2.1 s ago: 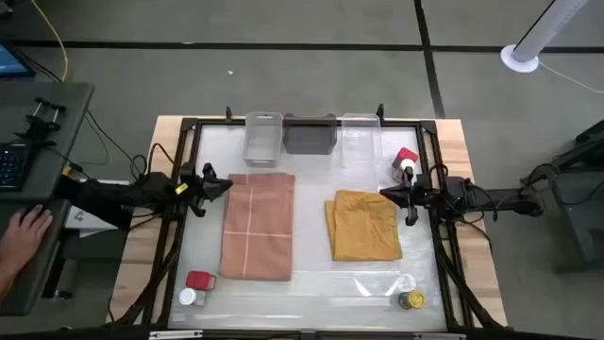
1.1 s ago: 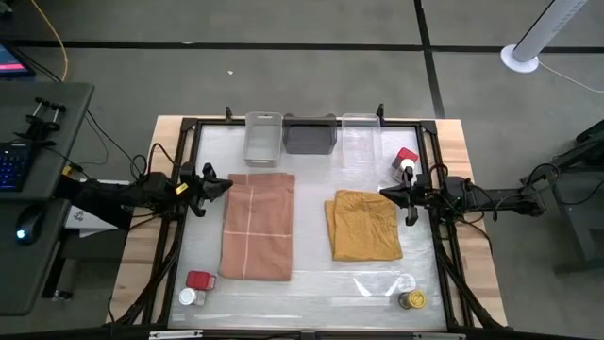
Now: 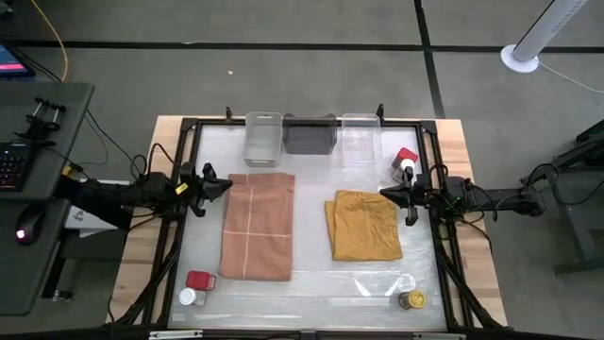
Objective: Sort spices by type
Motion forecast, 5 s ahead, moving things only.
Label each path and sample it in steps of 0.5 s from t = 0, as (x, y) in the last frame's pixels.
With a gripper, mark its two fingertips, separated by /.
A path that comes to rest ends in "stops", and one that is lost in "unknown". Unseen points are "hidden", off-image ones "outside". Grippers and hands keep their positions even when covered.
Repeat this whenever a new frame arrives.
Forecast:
robot's left gripper: (233, 184)/(233, 184) (233, 184)/(233, 184) (233, 184)/(233, 184) (233, 184)/(233, 184) (233, 184)/(233, 184) (223, 165)/(223, 165) (247, 160)/(247, 162) (219, 154)/(229, 166) (206, 160)/(220, 168) (196, 176)/(212, 177) (202, 178)/(217, 178)

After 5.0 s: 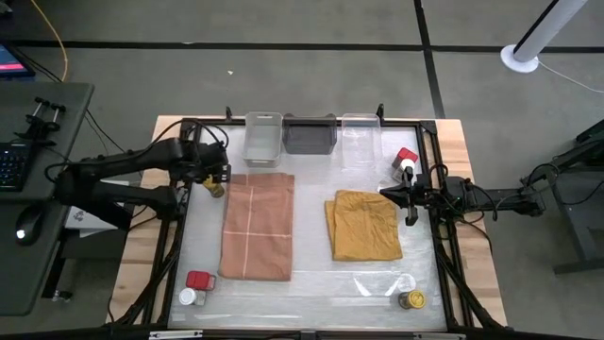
yellow-capped spice jar: (213, 185) (213, 186) hidden hidden (257, 126) stops
robot's left gripper: (202, 178)/(217, 178) (202, 182)/(217, 183) (211, 173)/(221, 175) (240, 115)/(249, 122) (254, 116)/(259, 125) (251, 112)/(258, 124) (252, 102)/(261, 114) (295, 150)/(301, 162) (275, 168)/(279, 181) (248, 139)/(252, 154) (239, 139)/(243, 156)
robot's right gripper: (380, 191)/(380, 191) (380, 191)/(380, 191) (380, 191)/(380, 191) (380, 191)/(380, 191) (380, 191)/(380, 191) (380, 191)/(380, 191) (380, 191)/(380, 191) (380, 191)/(380, 191) (388, 176)/(388, 176) (377, 205)/(377, 205) (417, 298)/(417, 298)

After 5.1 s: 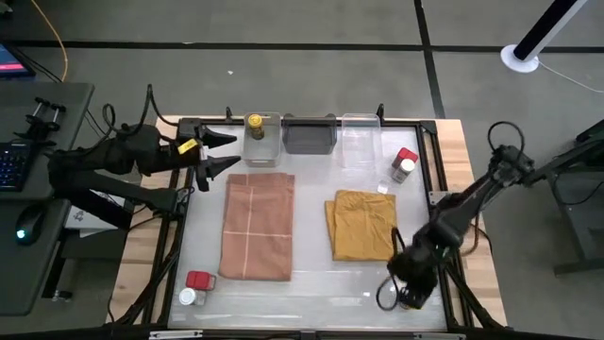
yellow-capped spice jar: (412, 299) (412, 299) (412, 299) (383, 282) (349, 261) (326, 250) (319, 248) (314, 240) (307, 224) (306, 225) (305, 210)
robot's right gripper: (421, 306)/(421, 306) (423, 304)/(423, 304) (420, 298)/(420, 298) (391, 282)/(391, 282) (353, 256)/(353, 256) (325, 239)/(325, 239) (329, 252)/(329, 252) (317, 244)/(317, 244) (316, 228)/(316, 228) (306, 237)/(306, 237) (303, 217)/(303, 217)

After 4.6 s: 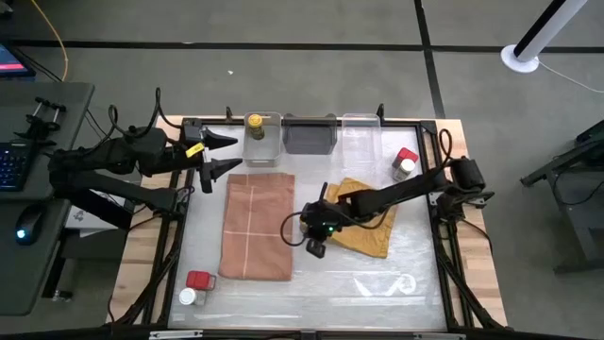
yellow-capped spice jar: (306, 225) (305, 207) (304, 200) (304, 193) (304, 187) (303, 184) (303, 184) (303, 184) (303, 184) (302, 166) (290, 147)
robot's left gripper: (238, 141)/(242, 158) (242, 143)/(247, 160) (255, 152)/(261, 170) (257, 153)/(263, 171) (256, 154)/(261, 173) (273, 158)/(277, 177) (304, 169)/(305, 185) (304, 171)/(304, 188) (306, 173)/(306, 190) (306, 171)/(307, 183) (281, 121)/(284, 133)
robot's right gripper: (304, 236)/(304, 236) (303, 215)/(303, 215) (304, 218)/(304, 218) (304, 210)/(304, 210) (299, 193)/(299, 193) (316, 216)/(316, 216) (348, 215)/(348, 215) (348, 217)/(348, 217) (348, 217)/(348, 217) (348, 216)/(348, 216) (347, 212)/(347, 212)

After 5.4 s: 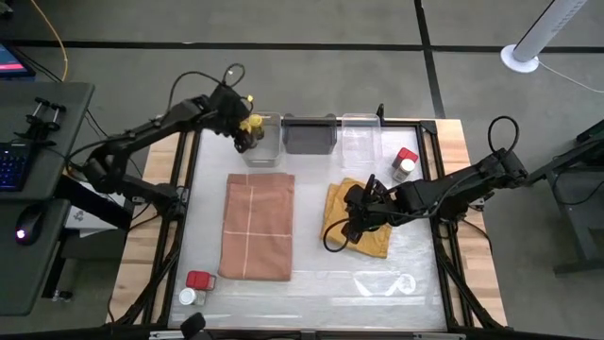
robot's left gripper: (244, 129)/(250, 137) (249, 131)/(255, 139) (249, 127)/(256, 138) (248, 125)/(256, 136) (246, 119)/(253, 129) (255, 128)/(255, 128) (252, 130)/(252, 130) (251, 129)/(251, 129) (250, 111)/(250, 111) (254, 129)/(254, 129) (260, 136)/(260, 136)
robot's right gripper: (347, 210)/(347, 210) (347, 210)/(347, 210) (346, 210)/(346, 210) (346, 209)/(346, 209) (347, 211)/(347, 211) (346, 210)/(346, 210) (346, 209)/(346, 209) (346, 209)/(346, 209) (353, 200)/(353, 200) (396, 168)/(396, 168) (406, 164)/(406, 164)

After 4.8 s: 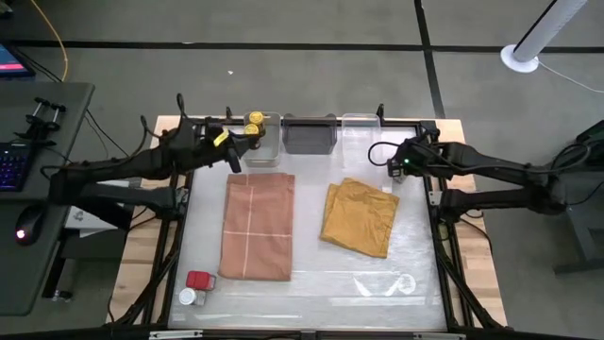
white-capped spice jar: (403, 171) (403, 171) (403, 171) (403, 171) hidden hidden hidden hidden hidden (366, 157) (336, 160)
robot's left gripper: (259, 136)/(259, 136) (260, 137)/(260, 137) (260, 137)/(260, 137) (260, 138)/(260, 138) (261, 139)/(261, 139) (260, 139)/(260, 139) (261, 140)/(261, 140) (261, 141)/(261, 141) (260, 138)/(260, 138) (271, 152)/(271, 157) (302, 150)/(300, 172)
robot's right gripper: (405, 163)/(405, 163) (407, 164)/(407, 164) (407, 164)/(407, 164) (407, 166)/(407, 166) (409, 187)/(409, 187) (404, 184)/(404, 184) (402, 180)/(416, 178) (398, 184)/(417, 181) (403, 186)/(415, 184) (386, 178)/(395, 174) (339, 183)/(344, 171)

